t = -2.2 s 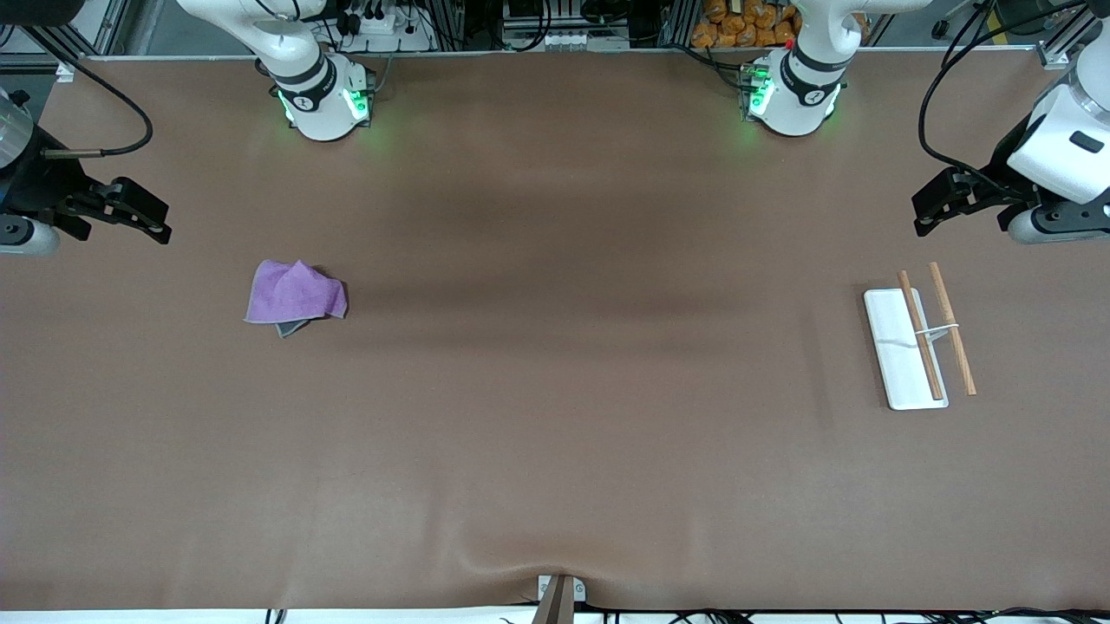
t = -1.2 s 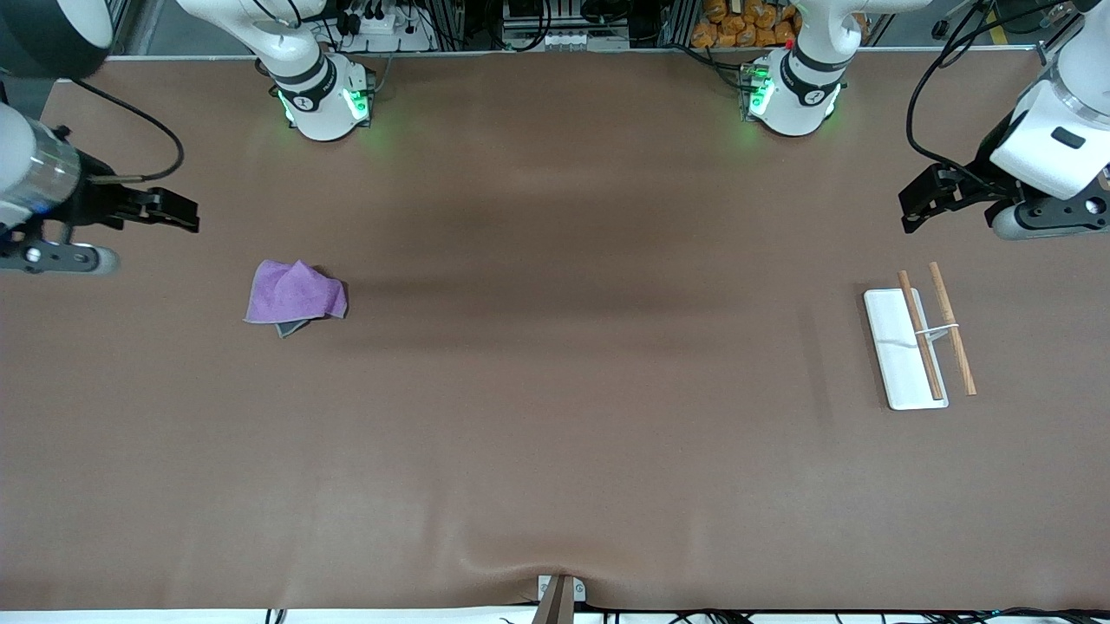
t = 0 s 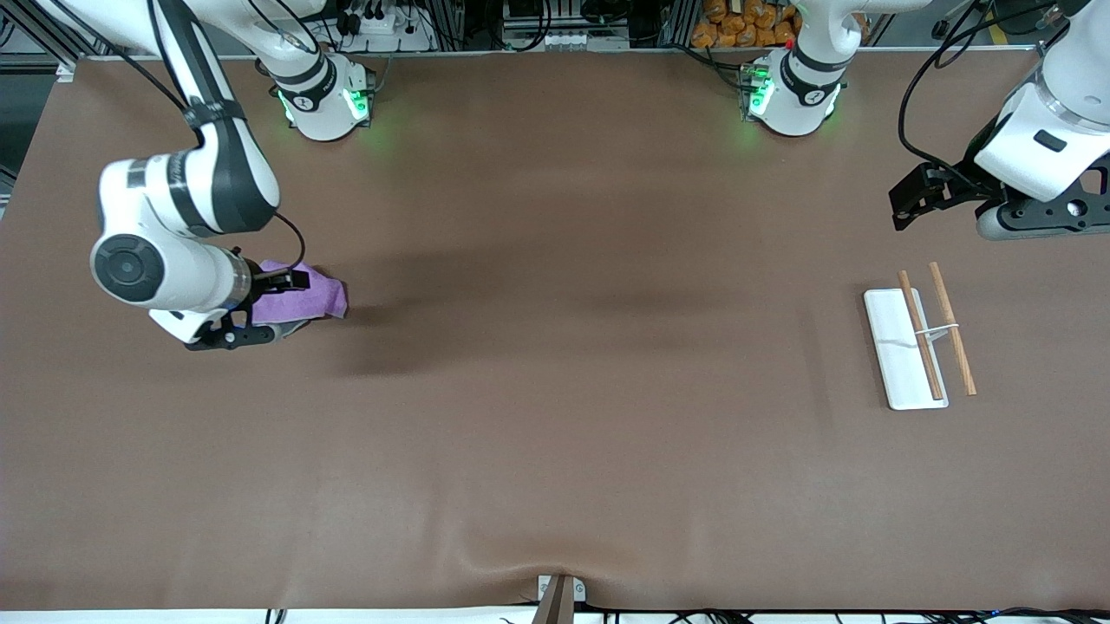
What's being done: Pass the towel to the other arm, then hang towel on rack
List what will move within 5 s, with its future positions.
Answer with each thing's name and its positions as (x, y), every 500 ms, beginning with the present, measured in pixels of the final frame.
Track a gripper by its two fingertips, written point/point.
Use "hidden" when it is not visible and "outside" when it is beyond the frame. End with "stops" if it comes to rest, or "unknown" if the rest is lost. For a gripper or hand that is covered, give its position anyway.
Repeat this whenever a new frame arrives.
purple and grey towel: (295, 296) (295, 296) (295, 296) (296, 297) (299, 298) (304, 300) (328, 295) (353, 290) (391, 284) (446, 277) (508, 273)
robot's right gripper: (247, 290)/(299, 284) (264, 295)/(311, 288) (284, 293)/(320, 286) (294, 291)/(327, 285) (305, 290)/(333, 284) (320, 287)/(320, 287) (318, 282)/(319, 282) (325, 278)/(326, 278) (365, 271)/(365, 271) (426, 261)/(427, 261) (490, 241)/(491, 241)

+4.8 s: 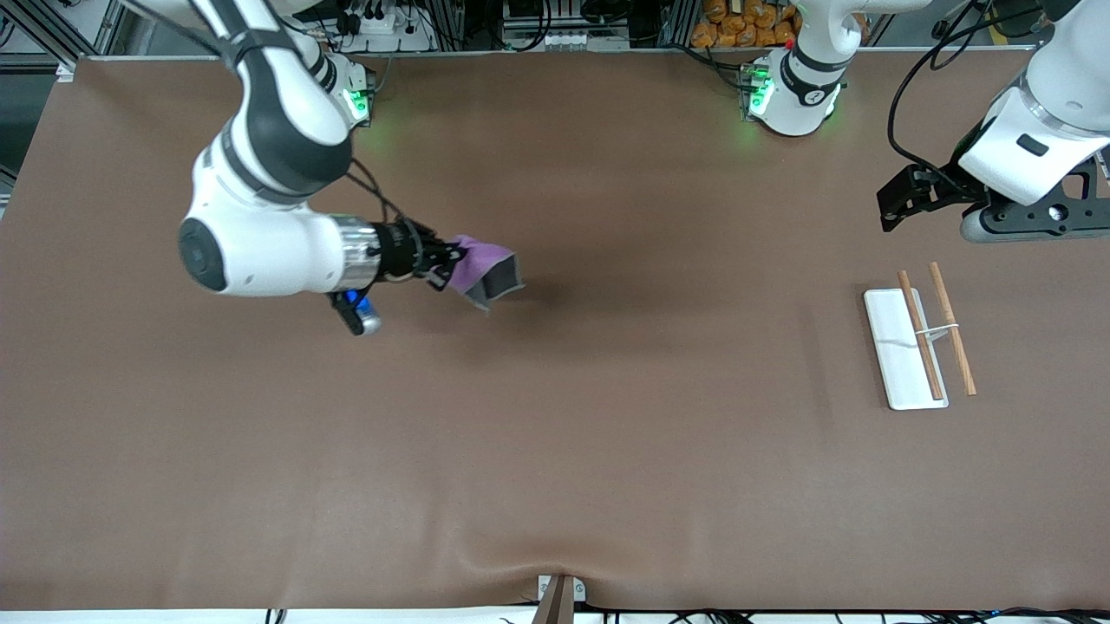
purple and grey towel: (484, 272) (561, 274) (604, 298) (623, 317) (641, 327) (643, 326) (645, 325) (649, 320) (653, 314) (658, 308) (671, 309)
robot's left gripper: (887, 225)/(962, 222) (885, 225)/(960, 222) (867, 223)/(938, 223) (846, 222)/(914, 224) (819, 223)/(882, 225) (783, 225)/(841, 229) (738, 291)/(781, 275) (681, 357)/(710, 328) (665, 345)/(680, 331) (684, 337)/(703, 320) (682, 321)/(686, 317)
robot's right gripper: (465, 249)/(465, 250) (548, 243)/(548, 244) (595, 267)/(595, 268) (612, 290)/(612, 292) (627, 300)/(627, 302) (631, 297)/(630, 299) (632, 297)/(631, 298) (644, 284)/(644, 286) (654, 276)/(654, 277) stops

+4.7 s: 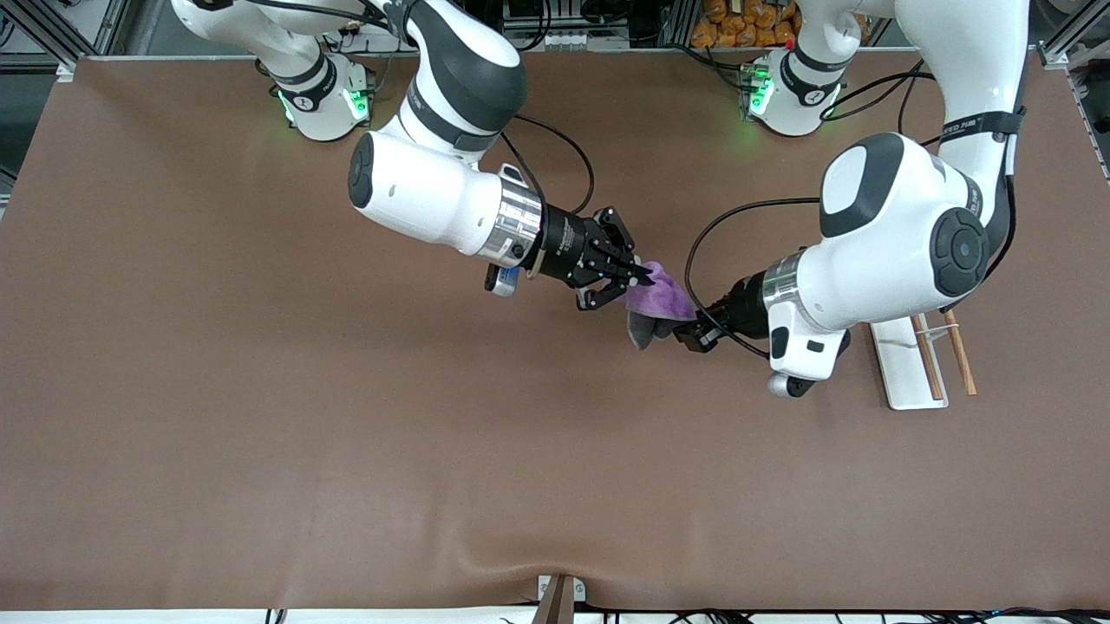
purple and grey towel: (659, 307) (678, 311) (708, 314) (801, 318) (894, 321) (929, 321) (937, 318) (936, 318) (931, 319) stops
robot's left gripper: (678, 332)/(698, 316) (688, 318)/(689, 318) (776, 323)/(777, 323) (876, 320)/(877, 320) (959, 304)/(960, 304) (1013, 285)/(1014, 286) (1016, 301)/(1017, 301) (1017, 307)/(1018, 307) (1014, 309)/(1023, 311) (1048, 316)/(1091, 324) (1001, 294)/(1069, 301)
robot's right gripper: (652, 278)/(652, 280) (652, 279)/(652, 280) (650, 274)/(647, 294) (614, 249)/(610, 312) (492, 215)/(524, 263) (327, 235)/(384, 258) (175, 261)/(247, 269) (84, 253)/(156, 254) (111, 240)/(178, 240) (92, 240)/(162, 241) (84, 239)/(155, 239)

